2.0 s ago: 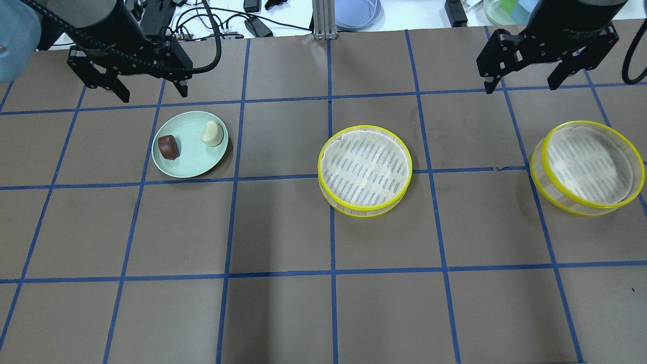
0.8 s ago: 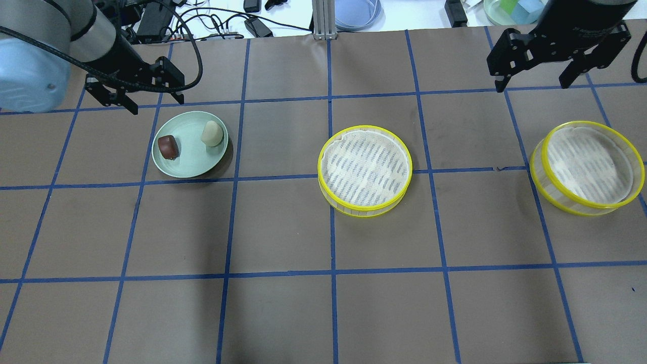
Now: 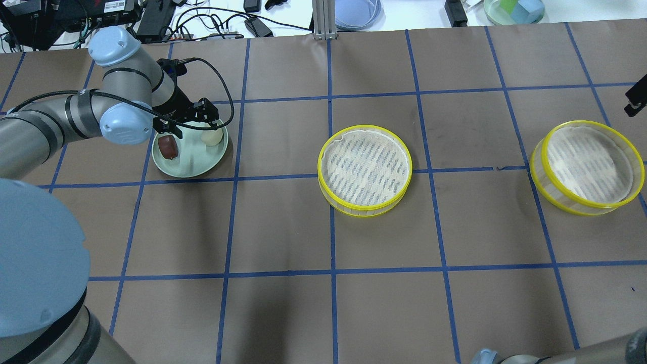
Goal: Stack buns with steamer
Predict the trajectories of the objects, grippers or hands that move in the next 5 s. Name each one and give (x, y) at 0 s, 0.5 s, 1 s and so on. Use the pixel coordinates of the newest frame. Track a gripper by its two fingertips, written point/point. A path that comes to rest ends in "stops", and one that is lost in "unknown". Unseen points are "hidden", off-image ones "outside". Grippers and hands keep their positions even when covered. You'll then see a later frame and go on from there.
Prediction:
white bun: (212, 132) (212, 132) (239, 127) (270, 121) (308, 128) (349, 150) (356, 157) (354, 160) (354, 160) hidden hidden
yellow-rimmed steamer basket: (587, 168) (587, 168) (590, 169) (593, 171) (594, 169) (580, 159) (527, 143) (482, 139) (426, 140) (400, 148) (379, 154)
robot's left gripper: (184, 136)/(215, 128) (194, 140)/(223, 130) (205, 138)/(217, 133) (222, 114)/(224, 113) (316, 129)/(319, 128) (350, 152)/(354, 151) (345, 154)/(363, 147) (333, 151)/(368, 137) (279, 117)/(314, 104) (183, 121)/(217, 112) (152, 143)/(185, 136)
robot's right gripper: (630, 112)/outside (635, 145)/outside (622, 162)/outside (631, 163)/(637, 162) (641, 157)/(644, 157) (629, 143)/(632, 142) (571, 131)/(575, 131) (518, 129)/(523, 129) (474, 136)/(478, 136) (435, 150)/(439, 150) (420, 155)/(423, 156)

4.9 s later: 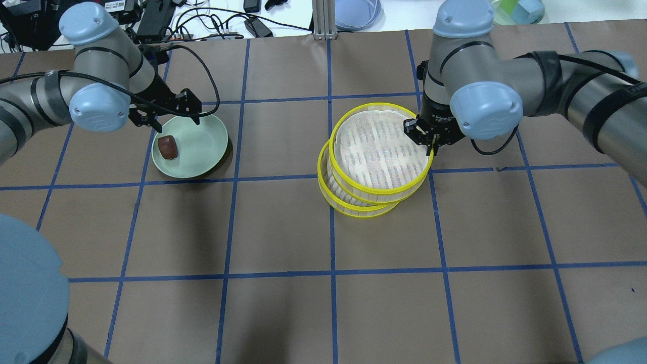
brown bun: (168, 147) (168, 147) (169, 147) (170, 147) (163, 135) (187, 122) (228, 113) (312, 136) (337, 153) (340, 161) (343, 166)
yellow-rimmed steamer basket: (380, 154) (375, 155) (369, 156) (363, 158) stops
robot's left gripper: (154, 140)/(188, 133) (152, 149)/(183, 141) (157, 150)/(183, 143) (168, 146)/(171, 145) (161, 132)/(163, 132) (157, 116)/(160, 115) (224, 108)/(227, 107) (314, 132)/(317, 131) (335, 155)/(348, 151) (323, 158)/(361, 145) (266, 113)/(307, 101)
robot's right gripper: (423, 154)/(427, 154) (415, 158)/(419, 158) (413, 159)/(417, 159) (410, 161)/(414, 161) (408, 155)/(421, 155) (402, 110)/(448, 112) (416, 64)/(473, 65) (428, 64)/(485, 60) (451, 55)/(510, 52) (446, 54)/(506, 52) (442, 61)/(501, 60)

